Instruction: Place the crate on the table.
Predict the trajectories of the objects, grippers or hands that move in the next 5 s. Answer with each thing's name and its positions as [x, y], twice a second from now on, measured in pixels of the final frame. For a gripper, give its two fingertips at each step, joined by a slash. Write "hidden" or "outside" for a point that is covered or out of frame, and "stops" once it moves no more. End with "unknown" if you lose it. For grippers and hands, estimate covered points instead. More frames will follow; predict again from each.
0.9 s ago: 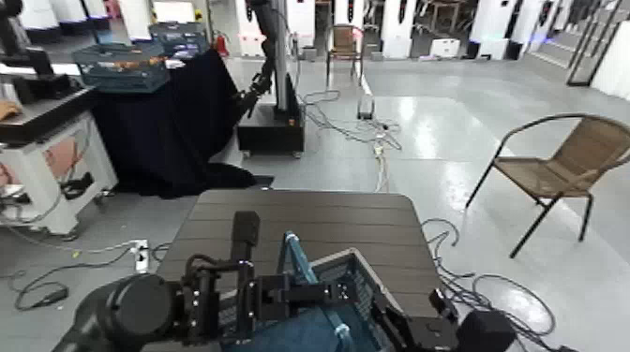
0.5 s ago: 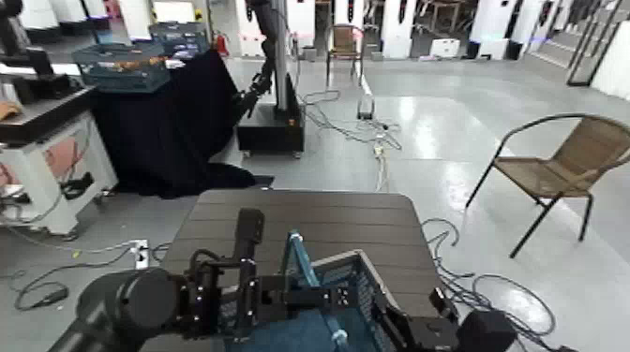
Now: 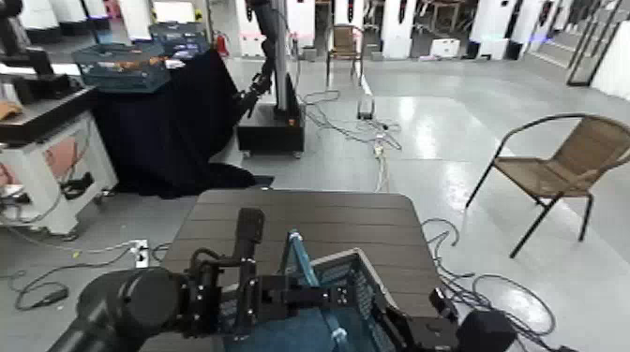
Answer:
blue plastic crate with handle: [313, 330] [312, 318] [312, 305] [310, 298] stops
left gripper: [353, 294]/[350, 299] [349, 278]/[346, 283] [344, 263]/[341, 268] [342, 253]/[338, 260] [342, 253]/[335, 264] [333, 252]/[325, 268] [314, 248]/[307, 266] [284, 237]/[278, 253] [249, 242]/[252, 250] [198, 281]/[239, 285] [166, 294]/[226, 298]

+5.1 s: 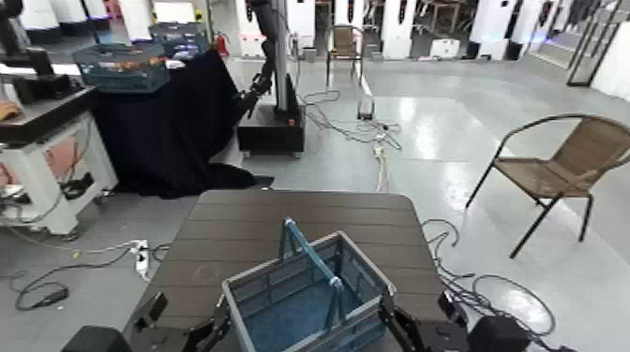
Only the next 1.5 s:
right gripper: [385, 294]/[444, 294] [389, 296]/[449, 297] [398, 306]/[462, 308] [406, 318]/[471, 321]

